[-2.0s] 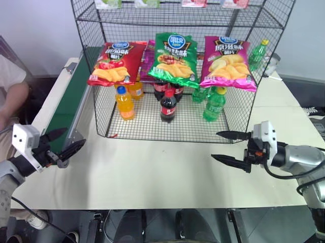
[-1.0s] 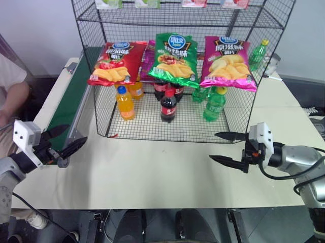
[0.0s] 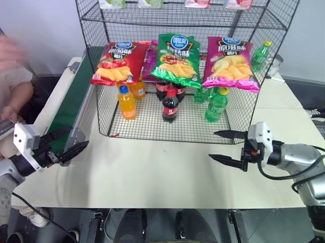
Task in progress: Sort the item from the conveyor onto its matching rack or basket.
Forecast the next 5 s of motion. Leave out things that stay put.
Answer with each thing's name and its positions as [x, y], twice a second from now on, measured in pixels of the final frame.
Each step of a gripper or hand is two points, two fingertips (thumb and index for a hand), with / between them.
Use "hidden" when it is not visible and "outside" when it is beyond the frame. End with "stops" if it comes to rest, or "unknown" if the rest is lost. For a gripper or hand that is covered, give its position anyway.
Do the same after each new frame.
green chip bag: [176, 60] [128, 55] [69, 48] [9, 42] [62, 42] [81, 52] [81, 62] [79, 57] [92, 35] [89, 61] [84, 71]
left gripper: [73, 128]/[89, 141] [73, 128]/[89, 142] [73, 129]/[89, 143] [73, 129]/[89, 143] [73, 130]/[89, 144] [71, 128]/[88, 143] [69, 128]/[87, 142] [69, 128]/[87, 143] [70, 128]/[87, 144] [71, 130]/[87, 146] [68, 132]/[84, 148]
right gripper: [213, 133]/[208, 155] [213, 133]/[208, 155] [212, 133]/[207, 154] [212, 132]/[207, 154] [211, 132]/[206, 153] [209, 132]/[204, 154] [207, 133]/[202, 154] [206, 133]/[201, 155] [204, 134]/[200, 156] [205, 134]/[201, 156] [202, 134]/[198, 156]
human hand: [20, 65]/[28, 53] outside outside outside [51, 16]/[64, 19] [80, 37]/[89, 28] [74, 60]/[81, 53] [60, 65]/[72, 54] [79, 33]/[85, 24] [89, 64]/[95, 57] outside

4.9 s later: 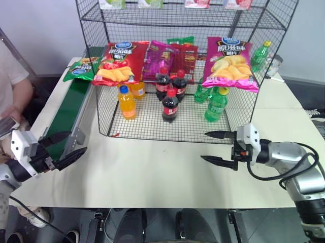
green chip bag: [85, 69] [79, 81] [73, 94] [67, 107] [60, 125] [54, 142] [54, 140] [64, 139] [92, 140] [134, 138] [139, 144]
left gripper: [72, 132]/[87, 147] [56, 135]/[73, 153] [40, 138]/[58, 160] [24, 142]/[44, 163] [23, 141]/[42, 163] [34, 136]/[46, 161] [46, 143]/[49, 152] [56, 143]/[59, 145] [80, 144]/[84, 145] [119, 137]/[122, 137] [124, 142]/[127, 143]
right gripper: [204, 134]/[201, 156] [192, 134]/[189, 158] [180, 135]/[177, 160] [174, 140]/[174, 165] [174, 142]/[174, 167] [174, 141]/[175, 165] [177, 137]/[175, 162] [177, 133]/[176, 158] [178, 137]/[185, 158] [177, 136]/[181, 157] [169, 142]/[169, 159]

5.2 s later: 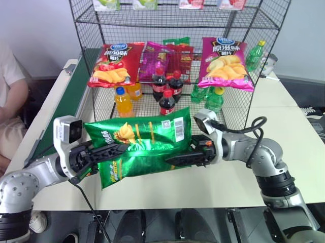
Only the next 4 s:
green chip bag: [141, 146] [150, 133] [155, 88] [165, 61] [178, 56] [175, 52] [169, 51] [170, 53] [170, 61]
left gripper: [126, 145]/[129, 145] [118, 136]/[120, 144] [101, 120]/[108, 131] [95, 113]/[109, 125] [96, 114]/[113, 127] [99, 113]/[116, 127] [101, 114]/[119, 127] [97, 114]/[116, 127] [90, 113]/[109, 127]
right gripper: [166, 144]/[165, 160] [165, 141]/[164, 143] [179, 95]/[179, 95] [188, 67]/[188, 65] [187, 62]/[189, 60] [182, 57]/[184, 56] [173, 49]/[175, 47] [169, 63]/[171, 71] [172, 86]/[163, 109]

